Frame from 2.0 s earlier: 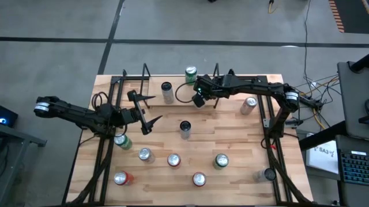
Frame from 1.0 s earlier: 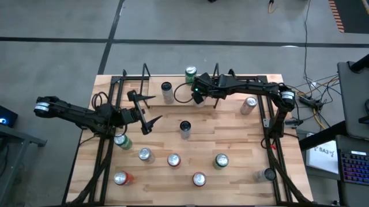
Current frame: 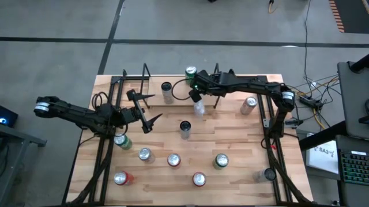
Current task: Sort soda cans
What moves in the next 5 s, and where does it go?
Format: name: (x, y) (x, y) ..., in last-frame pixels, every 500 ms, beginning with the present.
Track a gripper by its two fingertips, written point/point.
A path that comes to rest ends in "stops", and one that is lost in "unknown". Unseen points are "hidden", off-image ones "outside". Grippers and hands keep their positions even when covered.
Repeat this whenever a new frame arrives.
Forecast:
silver soda can with red lettering: (199, 107) (200, 137) (200, 139) (200, 139) (200, 139) (200, 139) (201, 139) (203, 138) (206, 138) stops
robot's right gripper: (203, 86)/(203, 86) (207, 115)/(207, 115) (203, 133)/(207, 131) (198, 141)/(210, 135) (195, 141)/(207, 134) (194, 140)/(206, 133) (196, 139)/(207, 132) (196, 139)/(207, 132) (198, 140)/(210, 133) (201, 141)/(213, 134) (203, 142)/(214, 135)

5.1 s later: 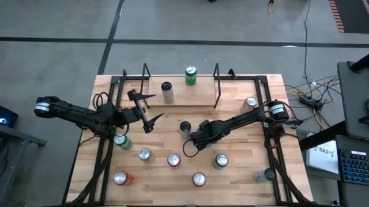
silver soda can with red lettering: (208, 136) (206, 132) (210, 119) (209, 112) (206, 111) (204, 113) (204, 114) (193, 115) (177, 116) (160, 117) (168, 131)
robot's left gripper: (156, 95)/(164, 112) (156, 95)/(164, 112) (156, 95)/(163, 112) (159, 101)/(161, 119) (180, 102)/(184, 120) (194, 105)/(199, 122) (196, 107)/(200, 124) (201, 109)/(205, 123) (194, 101)/(198, 114) (157, 106)/(151, 121) (169, 123)/(157, 137)
robot's right gripper: (204, 142)/(216, 135) (209, 142)/(217, 136) (215, 131)/(222, 124) (212, 111)/(219, 101) (206, 114)/(211, 104) (207, 114)/(210, 104) (206, 114)/(210, 104) (206, 116)/(209, 106) (205, 116)/(210, 102) (208, 130)/(210, 112) (194, 145)/(198, 125)

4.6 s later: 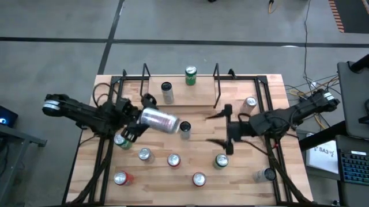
silver soda can with red lettering: (160, 120) (170, 134) (180, 141) (186, 139) (190, 136) (194, 130) (199, 112) (204, 94) (201, 95) stops
robot's left gripper: (157, 111)/(149, 125) (172, 126)/(159, 140) (182, 126)/(170, 140) (187, 126)/(175, 140) (191, 128)/(176, 142) (186, 112)/(170, 127) (185, 89)/(183, 106) (170, 94)/(172, 110) (161, 95)/(164, 110) stops
robot's right gripper: (206, 139)/(205, 119) (190, 148)/(194, 127) (188, 153)/(192, 132) (186, 152)/(189, 135) (184, 152)/(186, 136) (196, 139)/(197, 121) (203, 100)/(211, 89) (197, 93)/(206, 87) stops

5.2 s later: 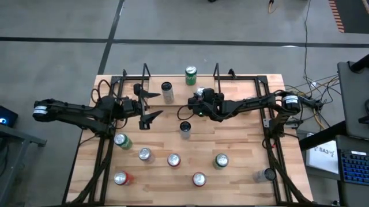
robot's left gripper: (160, 95)/(163, 110) (160, 95)/(163, 110) (160, 95)/(163, 110) (160, 94)/(163, 110) (160, 95)/(163, 110) (160, 95)/(163, 110) (160, 94)/(163, 110) (160, 94)/(163, 109) (159, 93)/(163, 108) (153, 92)/(157, 106) (154, 92)/(158, 106)
robot's right gripper: (195, 93)/(205, 91) (197, 91)/(207, 90) (196, 92)/(206, 91) (197, 90)/(208, 89) (197, 90)/(208, 89) (197, 89)/(208, 89) (197, 88)/(208, 88) (195, 83)/(207, 82) (189, 78)/(202, 74) (183, 92)/(190, 87) (195, 94)/(195, 94)

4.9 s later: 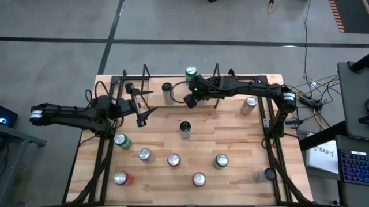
robot's right gripper: (194, 94)/(195, 94) (199, 94)/(199, 94) (205, 88)/(205, 88) (210, 90)/(210, 90) (207, 86)/(207, 86) (208, 90)/(208, 90) (207, 83)/(207, 83) (204, 87)/(204, 87) (204, 83)/(204, 83) (197, 81)/(197, 81) (200, 78)/(200, 78)

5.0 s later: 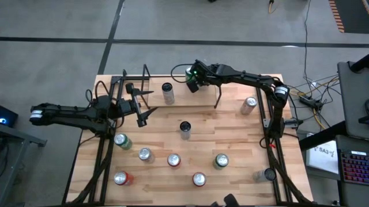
robot's left gripper: (154, 92)/(159, 106) (154, 92)/(159, 106) (154, 92)/(159, 106) (154, 92)/(159, 106) (155, 94)/(158, 109) (163, 111)/(161, 126) (175, 117)/(172, 132) (180, 115)/(180, 130) (175, 111)/(177, 126) (170, 107)/(173, 121) (170, 107)/(173, 121)
robot's right gripper: (200, 78)/(200, 78) (201, 77)/(201, 77) (208, 81)/(208, 81) (207, 79)/(207, 79) (204, 93)/(204, 93) (206, 112)/(206, 112) (209, 108)/(209, 108) (207, 91)/(207, 91) (202, 80)/(202, 80) (207, 85)/(207, 85) (206, 78)/(206, 78)

